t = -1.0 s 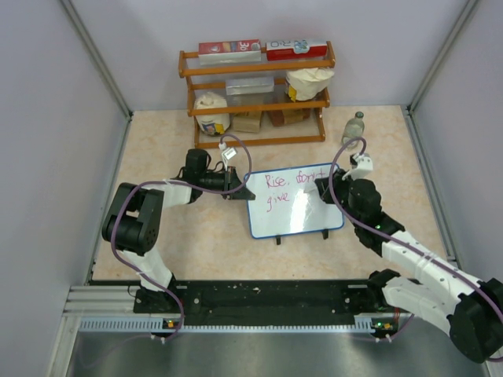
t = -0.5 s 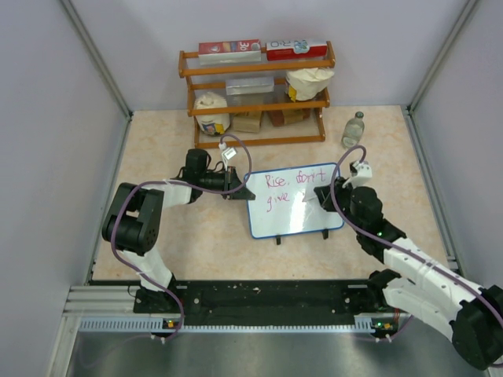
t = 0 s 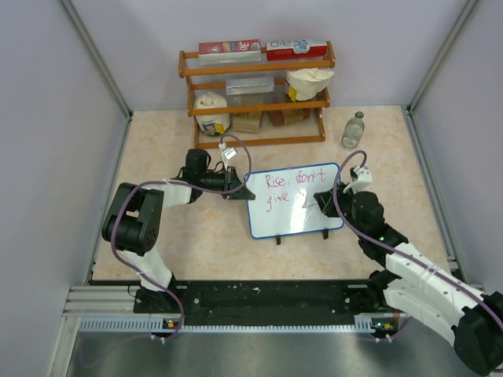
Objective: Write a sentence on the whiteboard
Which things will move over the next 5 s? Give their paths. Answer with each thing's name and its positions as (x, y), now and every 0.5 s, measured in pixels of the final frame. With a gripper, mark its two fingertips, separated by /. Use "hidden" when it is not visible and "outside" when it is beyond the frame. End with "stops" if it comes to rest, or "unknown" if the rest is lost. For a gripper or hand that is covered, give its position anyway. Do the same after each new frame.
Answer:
white marker with magenta cap: (325, 201) (325, 188) (326, 188) (327, 188) (327, 188) (328, 189) (328, 190) (330, 195) (330, 203) (327, 219) (323, 240)
robot's left gripper: (254, 197)/(254, 197) (254, 197)/(254, 197) (254, 197)/(254, 197) (254, 197)/(254, 197) (254, 197)/(254, 197) (254, 197)/(254, 197) (254, 197)/(254, 197) (254, 197)/(254, 198) (245, 201)/(253, 204) (223, 184)/(241, 192) (205, 174)/(226, 180)
robot's right gripper: (316, 194)/(318, 194) (317, 179)/(319, 179) (318, 178)/(320, 178) (320, 178)/(322, 178) (322, 181)/(324, 181) (318, 183)/(320, 183) (318, 182)/(320, 182) (323, 183)/(324, 183) (322, 195)/(323, 195) (319, 207)/(321, 207) (315, 241)/(317, 242)

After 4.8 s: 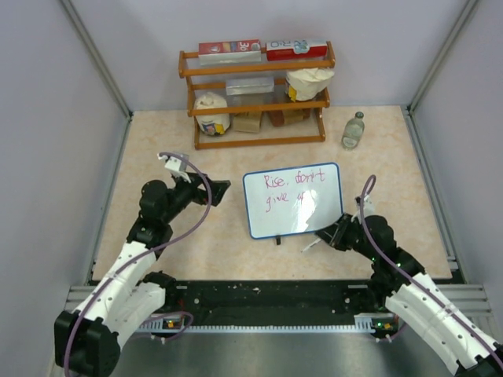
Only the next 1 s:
white marker with magenta cap: (324, 238) (322, 244) (321, 250)
robot's right gripper: (317, 232)/(318, 232) (310, 241)/(324, 249) (316, 219)/(336, 226)

